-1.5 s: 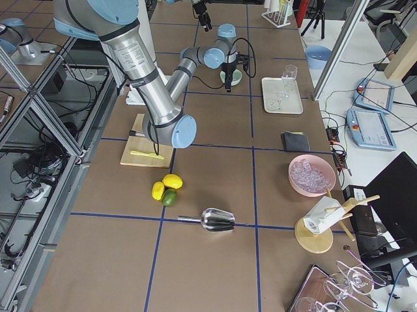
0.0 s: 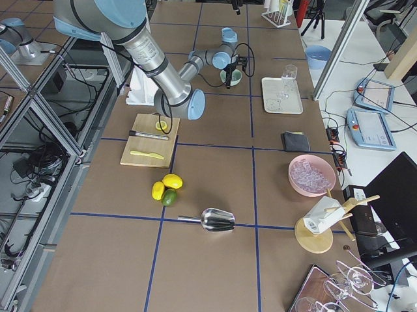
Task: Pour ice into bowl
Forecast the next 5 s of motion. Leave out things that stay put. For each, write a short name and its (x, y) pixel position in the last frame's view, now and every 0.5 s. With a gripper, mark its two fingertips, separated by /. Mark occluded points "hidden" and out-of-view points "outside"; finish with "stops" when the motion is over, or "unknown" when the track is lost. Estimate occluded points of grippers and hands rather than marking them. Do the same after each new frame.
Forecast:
pale green bowl: (231, 77) (232, 72) (233, 67) (235, 70) (245, 97) (254, 124) (245, 152) (236, 161) (228, 167) (223, 171) (223, 171)
robot's left gripper: (241, 7)/(238, 14) outside/(243, 6) outside outside outside stops
robot's right gripper: (230, 78)/(228, 88) (228, 83)/(228, 87) (230, 79)/(230, 79) (234, 74)/(234, 74) (254, 97)/(254, 97) (255, 138)/(255, 138) (241, 166)/(241, 167) (228, 178)/(228, 179) (222, 181)/(222, 182) (221, 177)/(220, 183) (227, 171)/(227, 188)

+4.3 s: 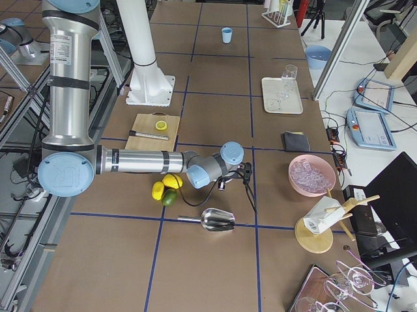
robot's right gripper: (221, 180)/(220, 182) (224, 172)/(223, 185) (232, 182)/(234, 201) (241, 199)/(244, 221) (229, 206)/(228, 230) (237, 198)/(237, 222) (239, 196)/(239, 221) (238, 198)/(238, 223) (237, 200)/(237, 224) stops

